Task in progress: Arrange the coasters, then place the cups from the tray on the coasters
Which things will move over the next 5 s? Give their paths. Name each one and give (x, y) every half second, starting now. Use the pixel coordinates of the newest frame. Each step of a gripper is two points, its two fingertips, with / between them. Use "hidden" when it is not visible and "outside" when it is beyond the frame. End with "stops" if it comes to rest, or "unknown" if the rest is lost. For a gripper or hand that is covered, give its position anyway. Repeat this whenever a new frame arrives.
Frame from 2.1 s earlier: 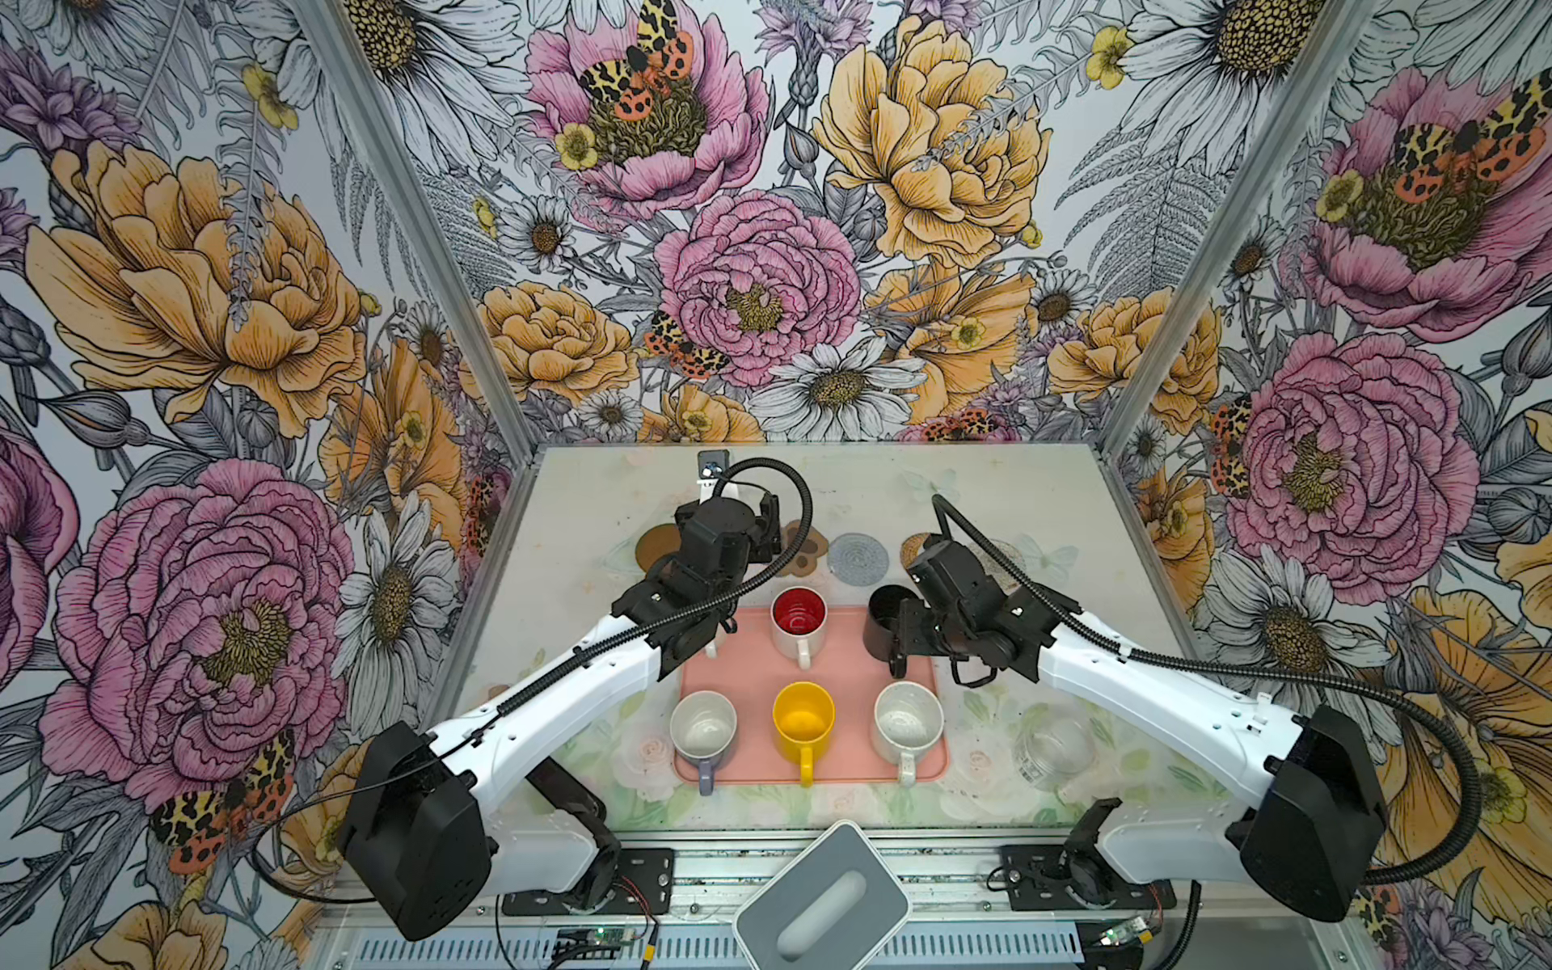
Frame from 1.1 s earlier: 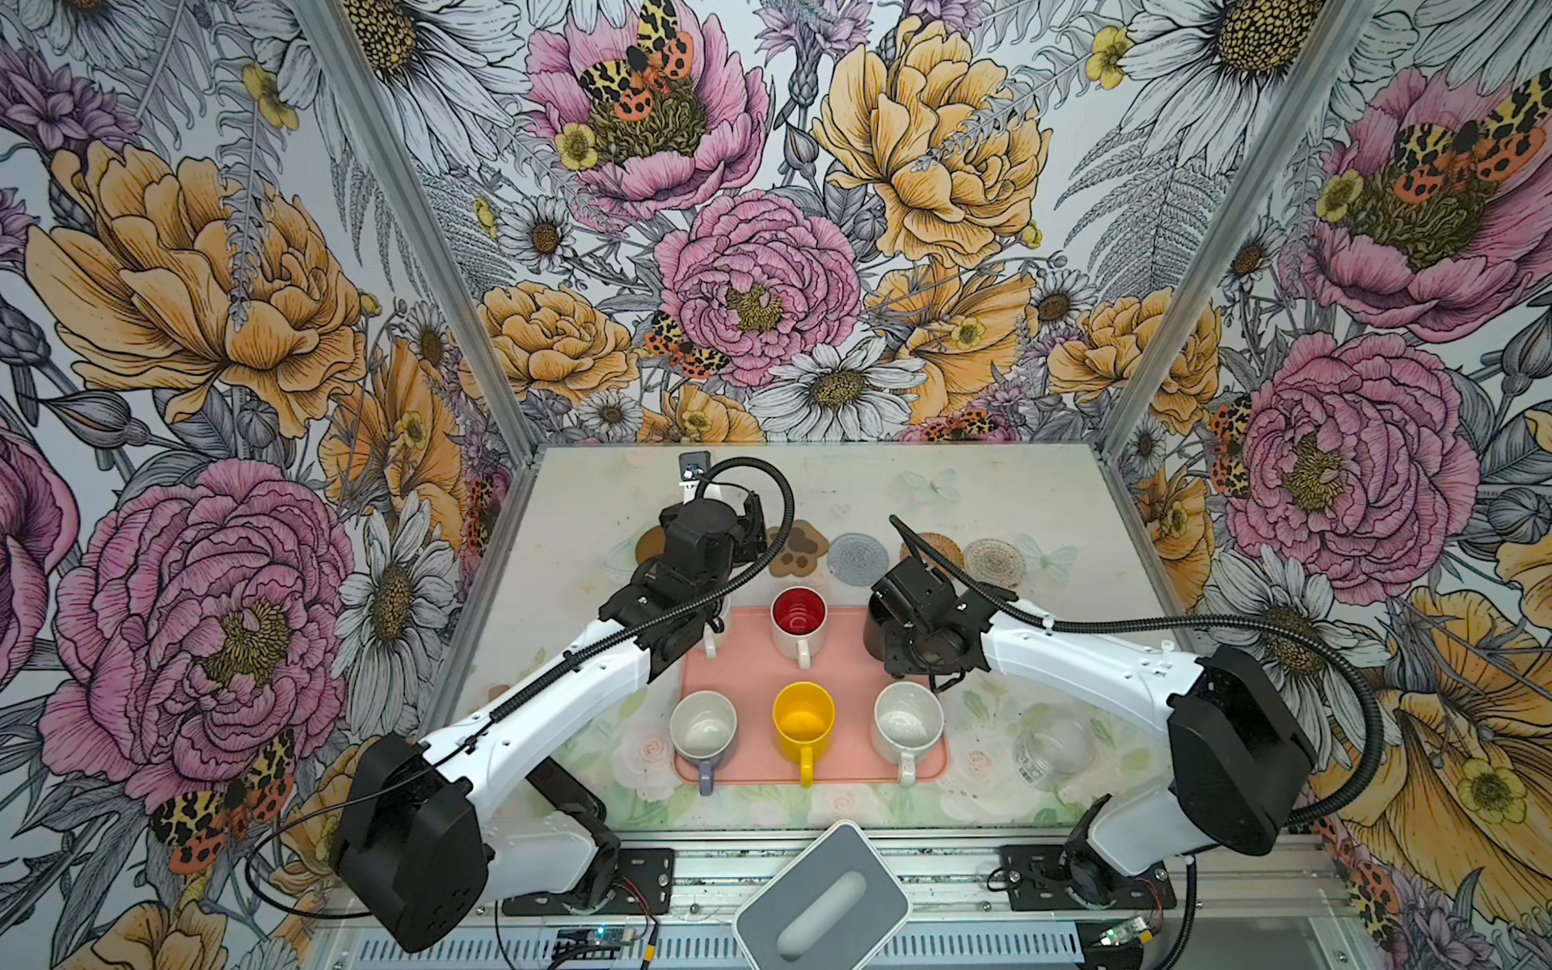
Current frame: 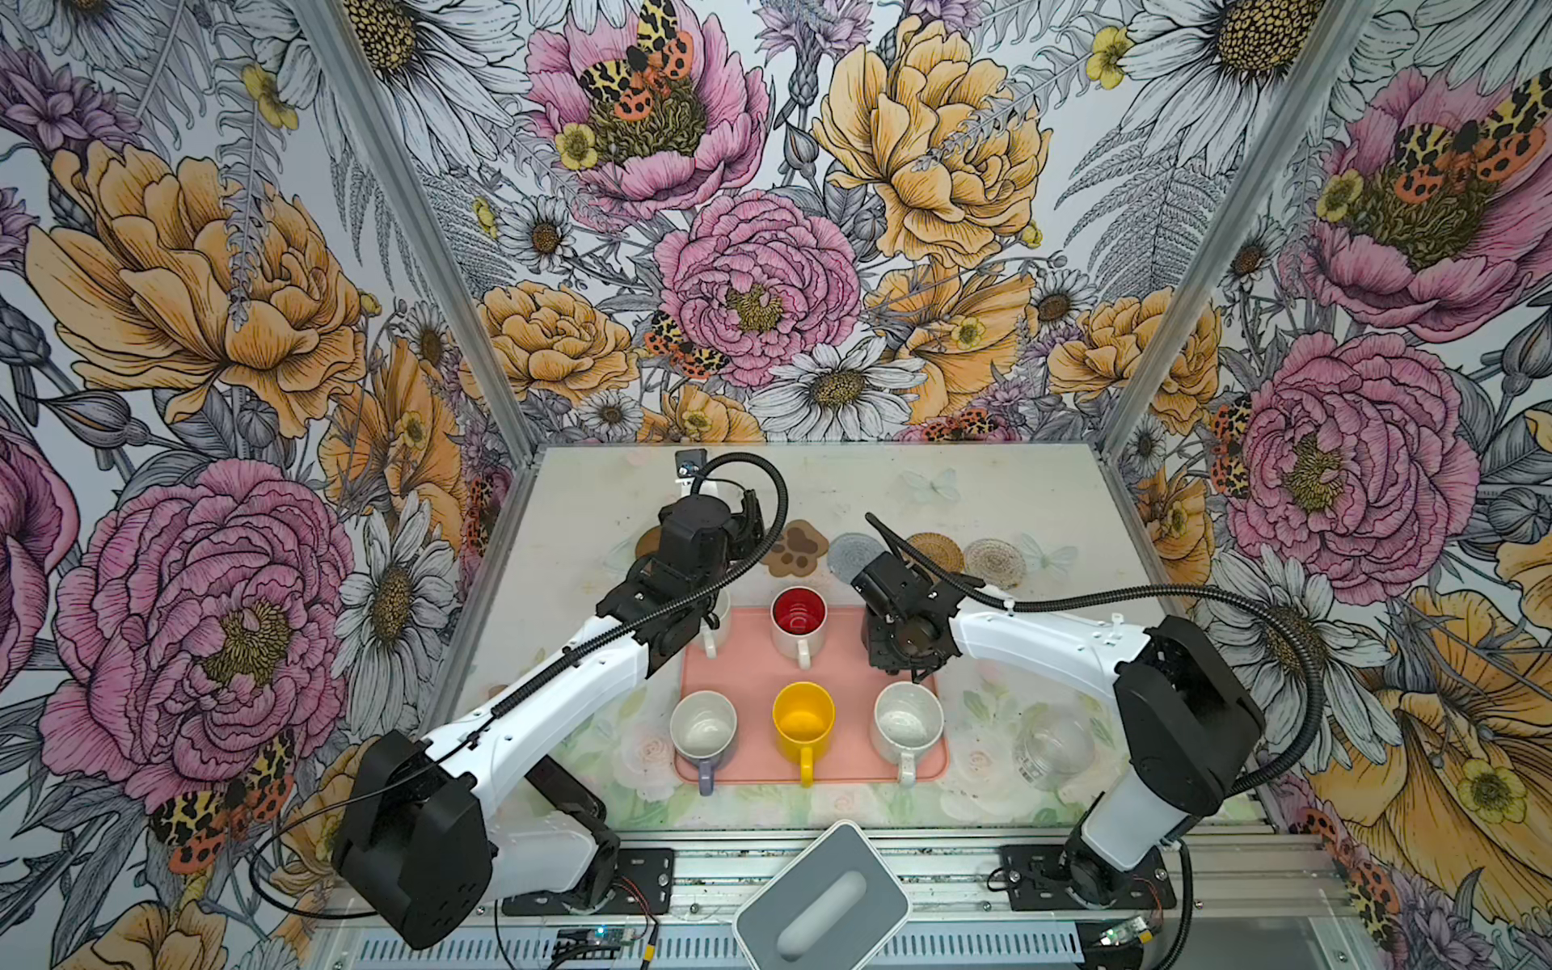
black mug: (890, 623) (890, 623) (890, 623) (888, 615) (888, 610) (890, 606) (908, 584) (952, 549) (993, 527) (1002, 533) (1004, 537)
right gripper: (885, 652)/(902, 643) (888, 650)/(900, 643) (888, 647)/(900, 640) (886, 641)/(898, 634) (887, 637)/(899, 630) (890, 633)/(902, 626) (908, 612)/(921, 604) (949, 579)/(961, 571) (986, 557)/(999, 550) (998, 561)/(1010, 554) (999, 563)/(1011, 556)

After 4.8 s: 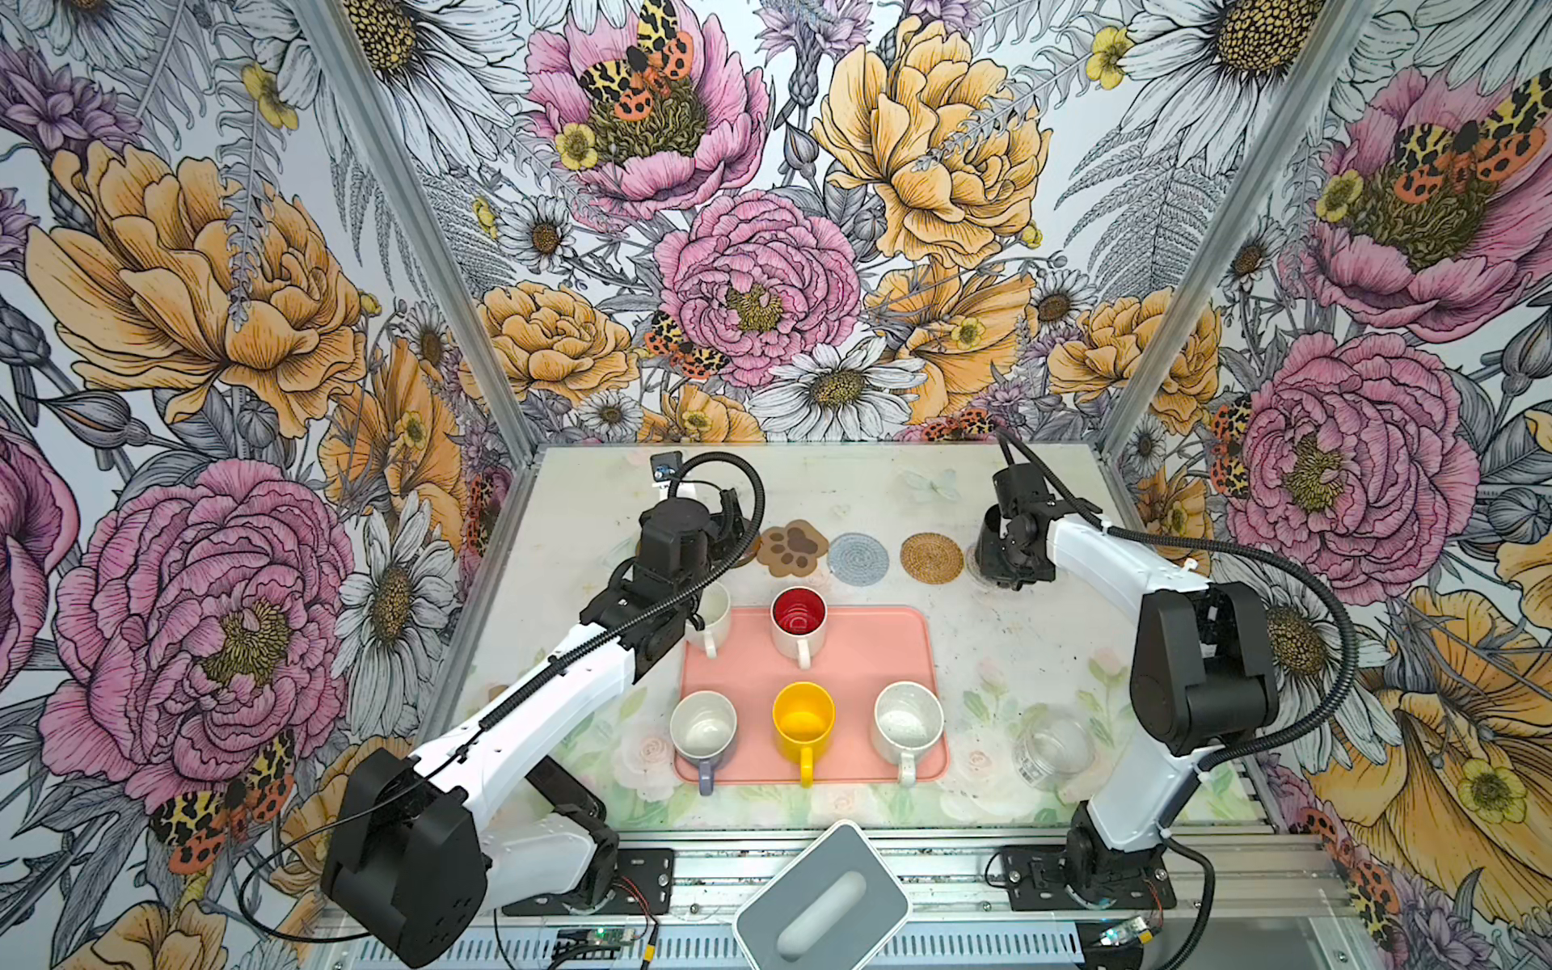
right gripper: (999, 563)/(1011, 555) (999, 565)/(1011, 557) (997, 567)/(1009, 560) (997, 567)/(1009, 560) (987, 561)/(999, 554) (982, 559)/(994, 551) (982, 560)/(994, 553) (982, 560)/(994, 553) (974, 574)/(996, 561) (978, 577)/(1003, 561) (968, 558)/(999, 519)

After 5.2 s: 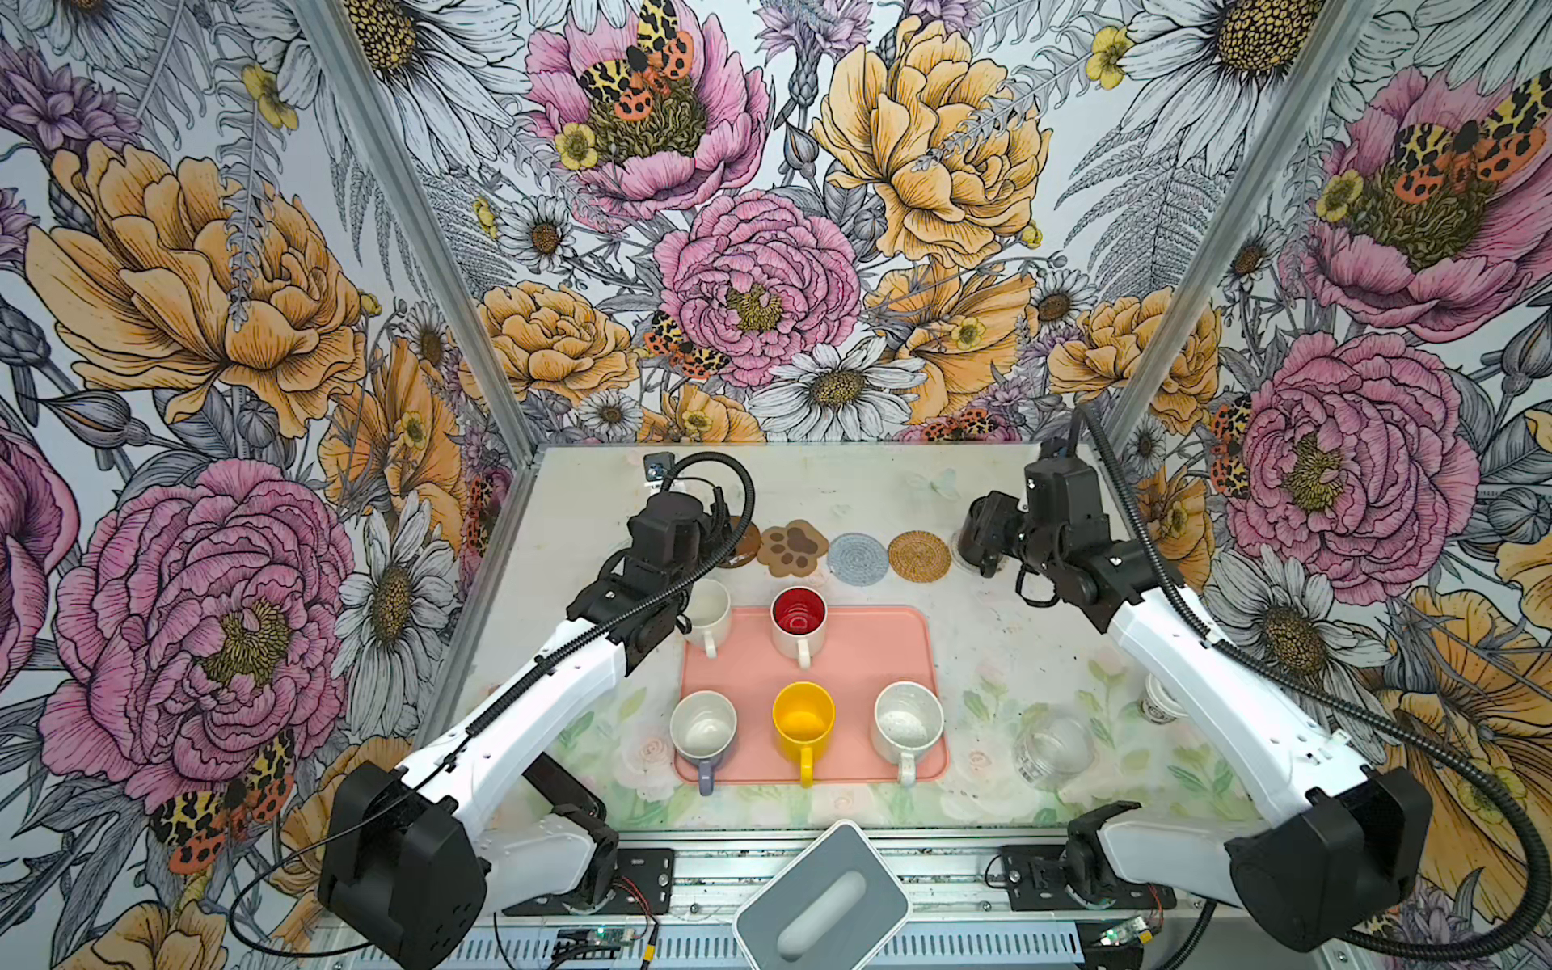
left gripper: (638, 514)/(718, 492) (635, 545)/(711, 529) (672, 598)/(719, 589) (686, 618)/(723, 611) (691, 625)/(724, 619) (697, 630)/(724, 626) (701, 630)/(720, 627) (703, 630)/(718, 628) (702, 629)/(716, 626) (696, 617)/(710, 615) (688, 580)/(703, 577)
right gripper: (963, 550)/(997, 502) (967, 567)/(993, 526) (959, 567)/(984, 526) stops

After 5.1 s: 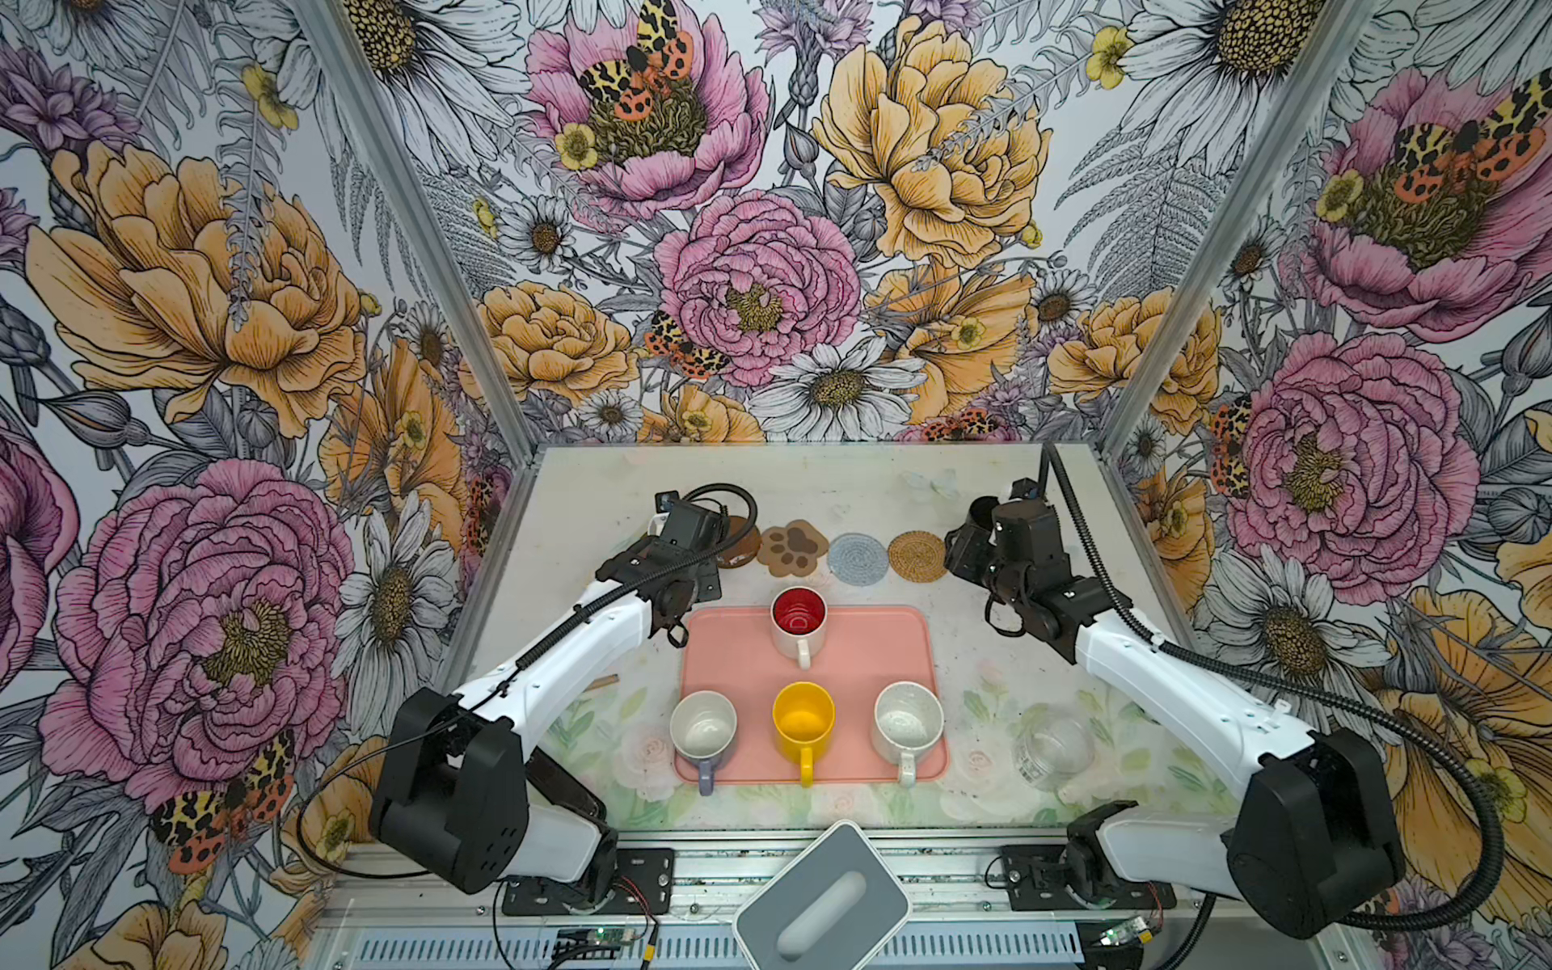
left gripper: (686, 567)/(701, 565) (670, 544)/(685, 542) (664, 538)/(679, 536) (664, 539)/(679, 537) (664, 542)/(679, 539) (664, 543)/(679, 541) (664, 543)/(679, 541) (661, 543)/(683, 541) (655, 540)/(689, 537) (650, 533)/(691, 529) (648, 505)/(703, 493)

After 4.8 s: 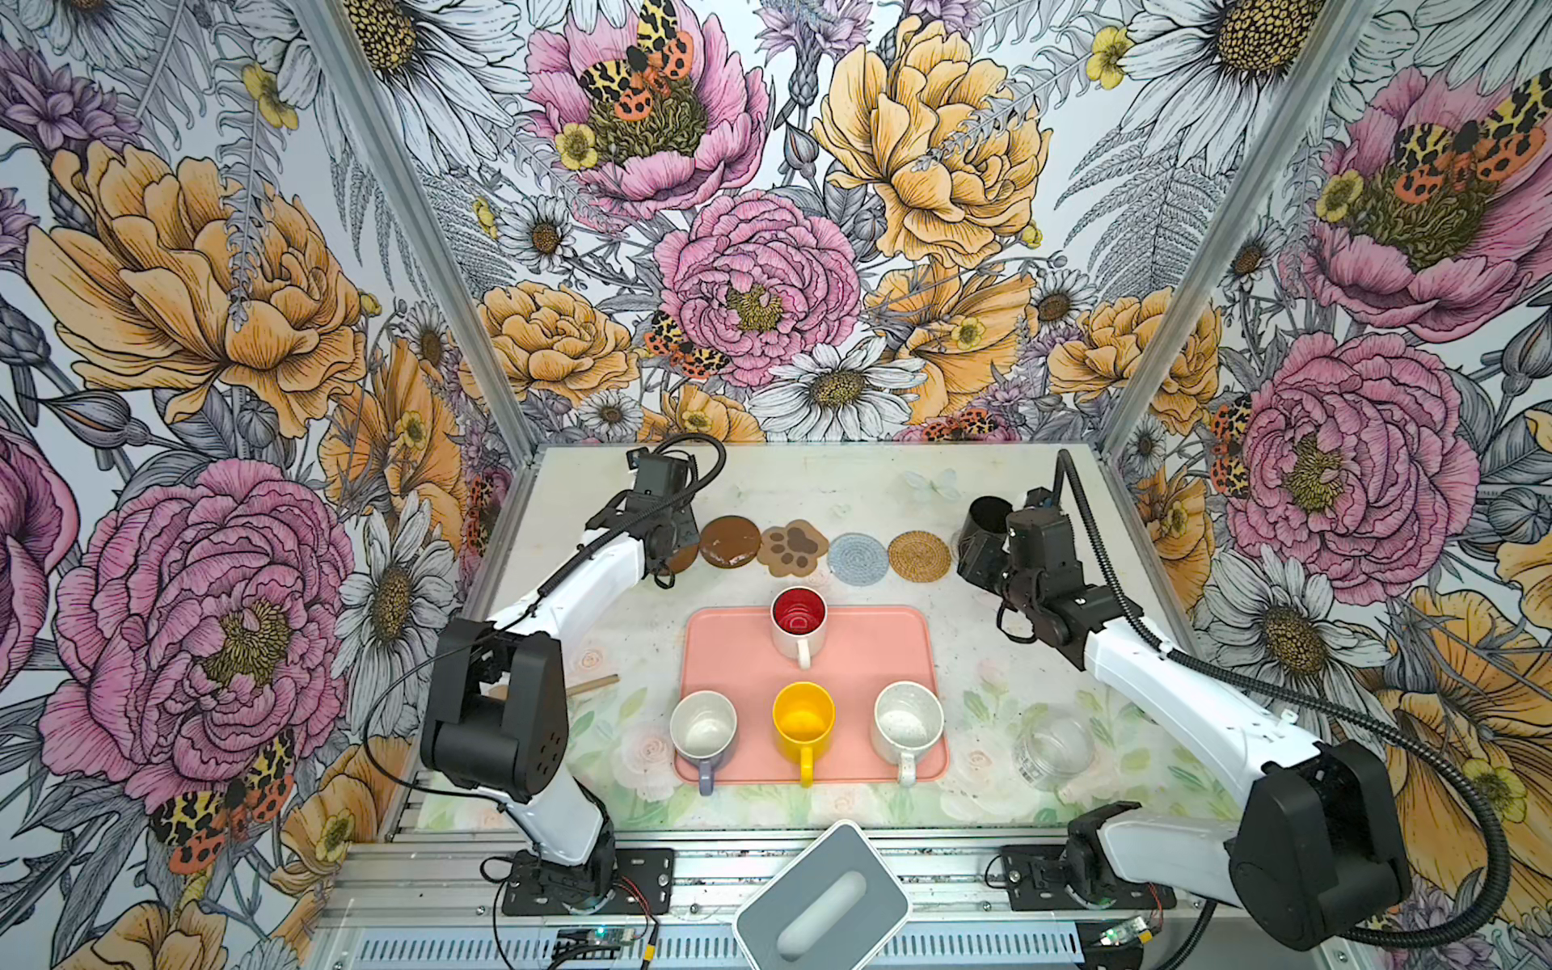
left gripper: (643, 521)/(689, 514) (655, 480)/(725, 461) (655, 512)/(730, 492) (650, 519)/(725, 497) (645, 524)/(723, 502) (640, 524)/(718, 502) (632, 524)/(706, 504) (623, 524)/(694, 507) stops
right gripper: (960, 572)/(985, 533) (958, 572)/(982, 533) (953, 575)/(975, 531) (924, 558)/(972, 507) (919, 638)/(953, 626) (922, 730)/(948, 713) (914, 748)/(935, 717) (907, 766)/(922, 720) (897, 769)/(914, 730) (888, 769)/(912, 742) (886, 765)/(912, 747)

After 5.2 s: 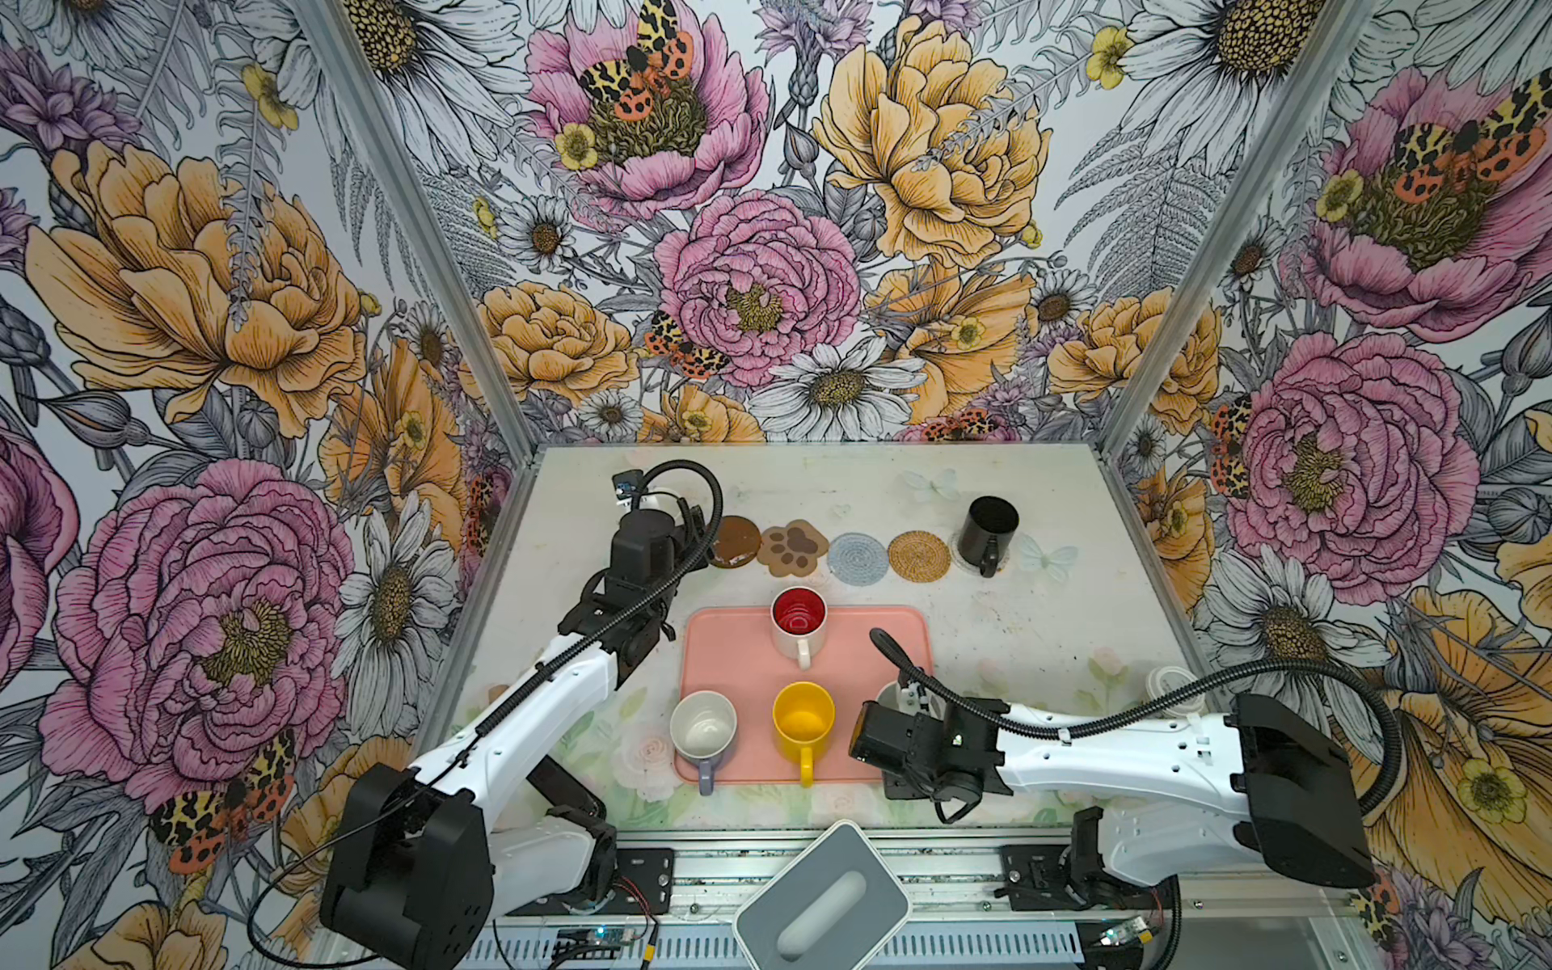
white speckled mug: (907, 723) (905, 720) (898, 713) (892, 708) (890, 706) (890, 706) (890, 705) (890, 702) (893, 695) (897, 688) (905, 671)
right gripper: (885, 764)/(912, 749) (890, 759)/(909, 749) (886, 755)/(904, 745) (882, 751)/(899, 742) (880, 749)/(895, 740) (880, 749)/(895, 740) (880, 749)/(895, 739) (881, 745)/(895, 736) (883, 738)/(898, 729) (887, 731)/(901, 722) (895, 714)/(910, 705)

